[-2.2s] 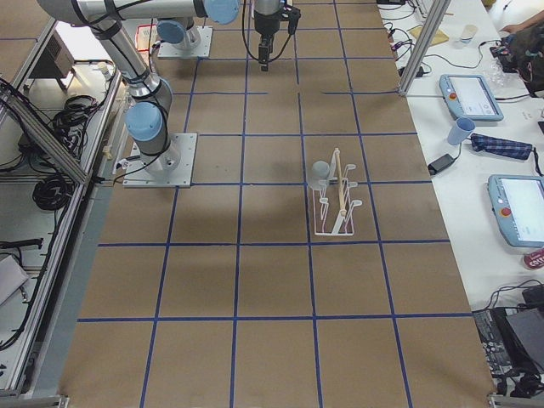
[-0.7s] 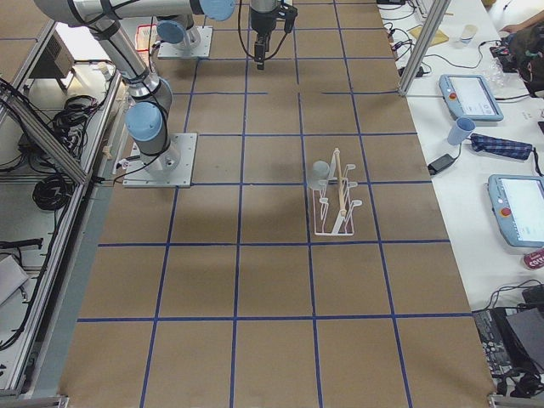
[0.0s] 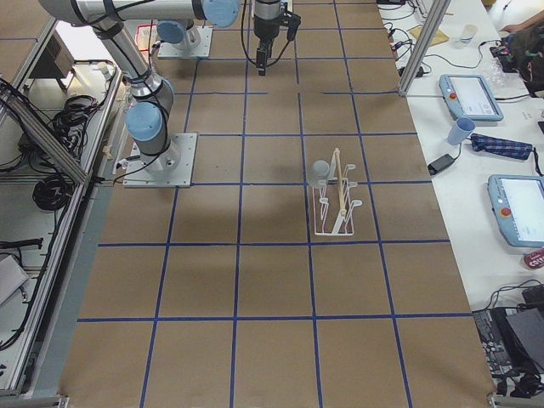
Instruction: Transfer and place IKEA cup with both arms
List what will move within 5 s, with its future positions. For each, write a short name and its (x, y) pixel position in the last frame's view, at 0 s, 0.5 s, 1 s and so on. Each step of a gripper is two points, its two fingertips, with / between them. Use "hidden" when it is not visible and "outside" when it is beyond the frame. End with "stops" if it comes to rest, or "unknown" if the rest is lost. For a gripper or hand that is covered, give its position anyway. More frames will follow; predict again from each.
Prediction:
robot's right gripper: (268, 58)/(262, 75) (273, 60)/(267, 77) (285, 78)/(280, 97) (302, 114)/(301, 134) (315, 136)/(316, 156) (316, 148)/(318, 169) (319, 154)/(320, 174) (320, 157)/(321, 177) (321, 160)/(322, 179) stops

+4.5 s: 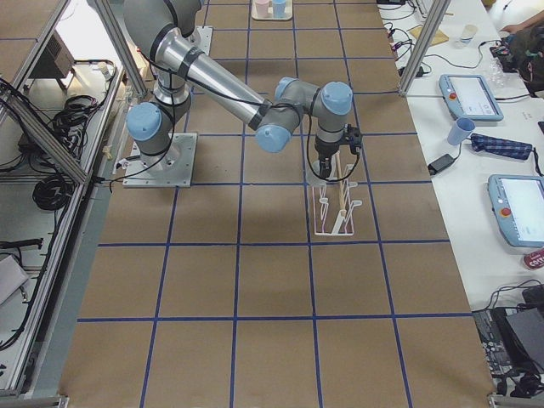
pale translucent IKEA cup: (318, 174) (317, 167) (317, 158) (314, 117) (311, 77) (309, 38) (305, 8) (296, 6) (287, 4) (282, 3) (282, 3)
robot's right gripper: (321, 162)/(322, 178) (323, 162)/(324, 176) (321, 146)/(322, 162) (312, 117)/(314, 133) (311, 70)/(311, 89) (314, 21)/(313, 41) (314, 4)/(312, 23) outside/(301, 14) outside/(298, 7) stops

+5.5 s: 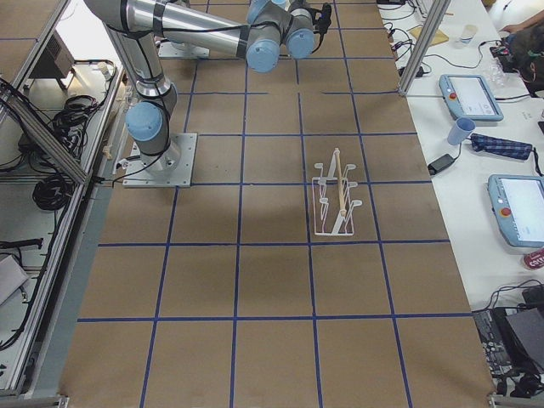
robot's right gripper: outside/(297, 6) outside/(298, 6) outside/(297, 8) outside/(297, 6) outside/(298, 12) (305, 5)/(300, 33) (297, 30)/(290, 56) (284, 48)/(277, 68) (278, 50)/(272, 66) (285, 52)/(280, 69) (288, 55)/(282, 72)

